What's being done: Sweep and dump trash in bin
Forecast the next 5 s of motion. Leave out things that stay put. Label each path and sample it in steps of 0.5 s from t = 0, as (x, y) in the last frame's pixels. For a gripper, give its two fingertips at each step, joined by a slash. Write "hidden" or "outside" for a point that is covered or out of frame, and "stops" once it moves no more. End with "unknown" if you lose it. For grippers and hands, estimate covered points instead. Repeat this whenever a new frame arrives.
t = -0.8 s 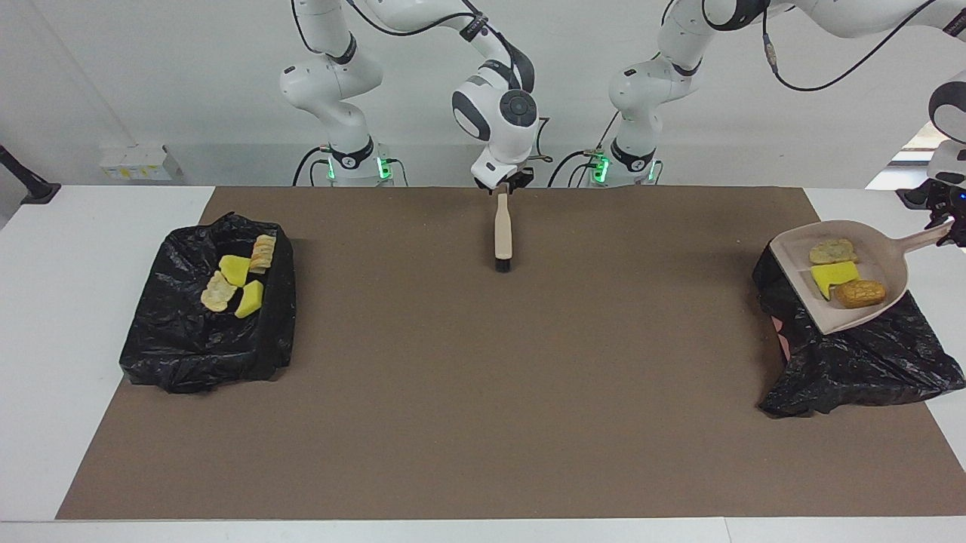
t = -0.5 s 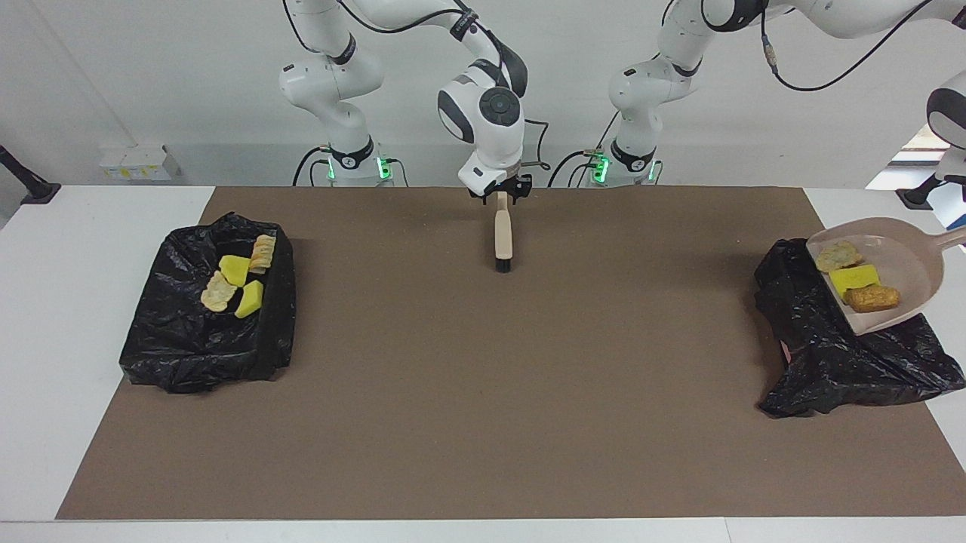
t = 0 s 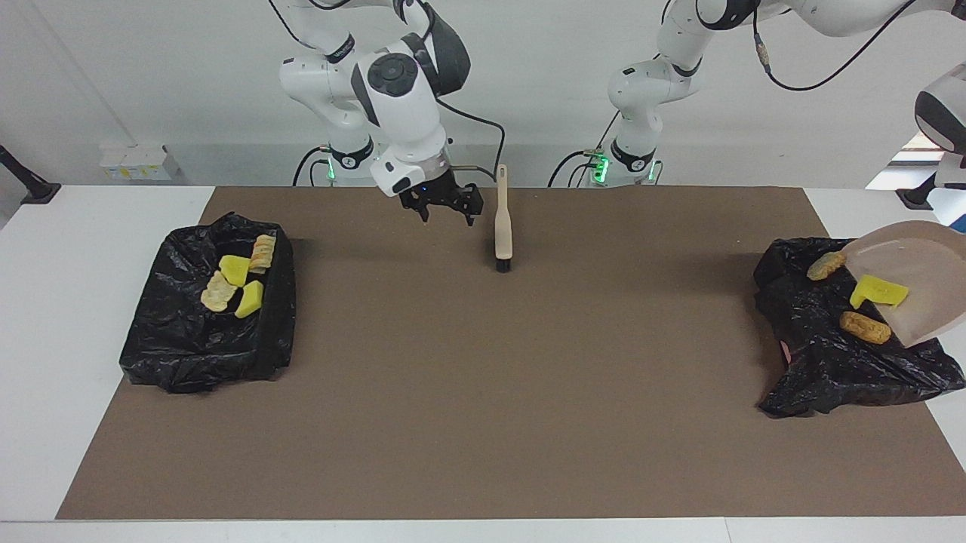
beige dustpan: (921, 279) (925, 271) (879, 267) (829, 265) (756, 279) (678, 306) (551, 305) (486, 324) (491, 332) stops
robot's left gripper: outside outside outside (896, 189)/(913, 199) (793, 199)/(809, 205) (698, 230)/(713, 236) (575, 230)/(589, 235) (509, 256)/(522, 260) (505, 267)/(522, 272) (528, 272)/(570, 279) (620, 268)/(666, 274)
robot's right gripper: (429, 219)/(470, 223) (352, 202)/(401, 206) (313, 176)/(366, 185) (293, 185)/(344, 195) (274, 185)/(324, 196) (262, 185)/(312, 196) stops

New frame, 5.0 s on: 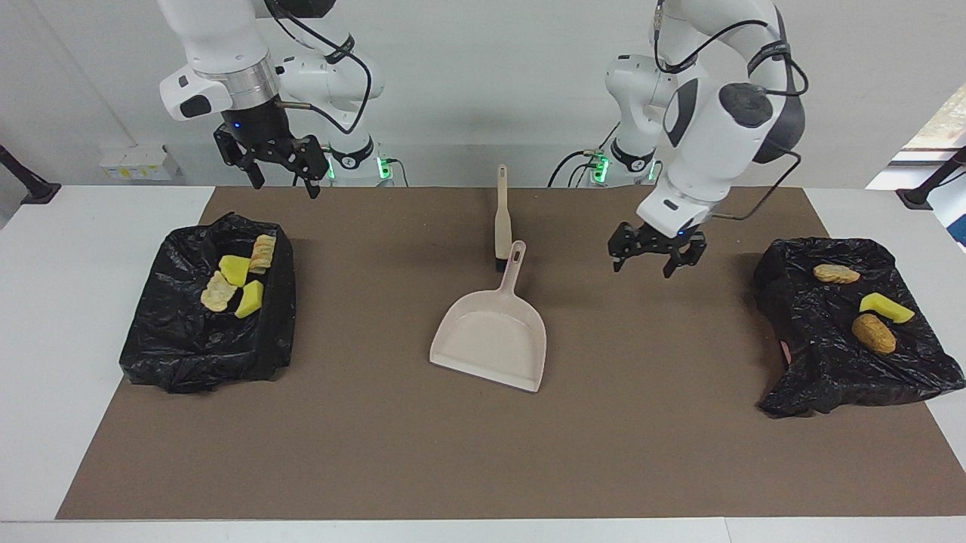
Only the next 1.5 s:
robot's left gripper: (620, 268)/(666, 274) (721, 244)/(770, 251) (743, 205)/(793, 210) (743, 199)/(793, 203)

